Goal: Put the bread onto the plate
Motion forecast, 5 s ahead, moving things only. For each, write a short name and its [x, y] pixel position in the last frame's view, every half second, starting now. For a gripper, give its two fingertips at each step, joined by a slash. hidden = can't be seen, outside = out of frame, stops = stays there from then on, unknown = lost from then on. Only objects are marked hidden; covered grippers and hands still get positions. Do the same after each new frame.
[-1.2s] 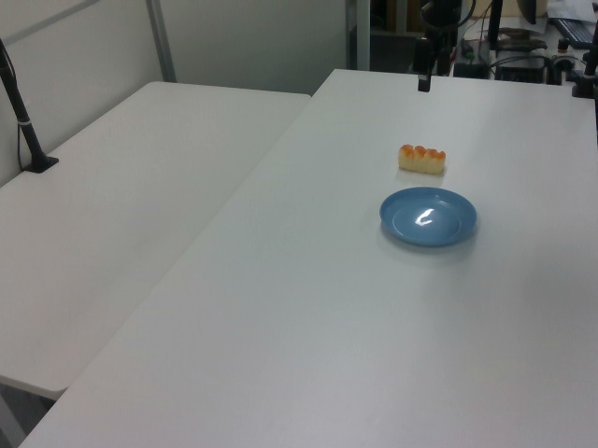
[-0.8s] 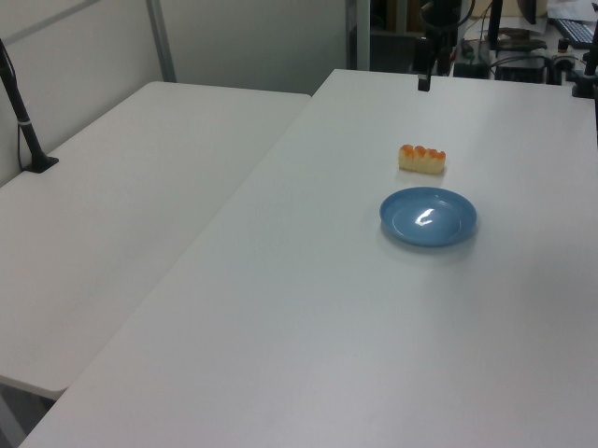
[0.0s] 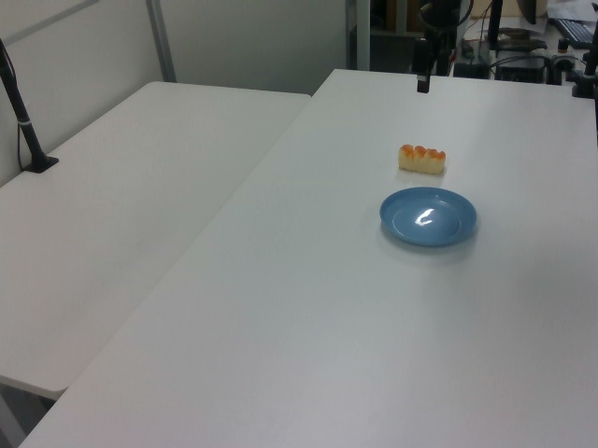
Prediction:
golden bread loaf: [421, 160] [421, 160] [421, 160] [421, 159] [421, 156] [408, 103] [400, 134] [416, 182] [427, 212] [424, 219] [424, 219]
black robot gripper: [422, 91]/[442, 75] [414, 114]/[431, 96] [407, 150]/[421, 130] [412, 176]/[423, 156] [417, 162]/[421, 153] [404, 109]/[409, 99] [396, 141]/[400, 130] [412, 190]/[416, 177] [419, 204]/[425, 185] [423, 149]/[434, 122] [437, 94]/[452, 72]

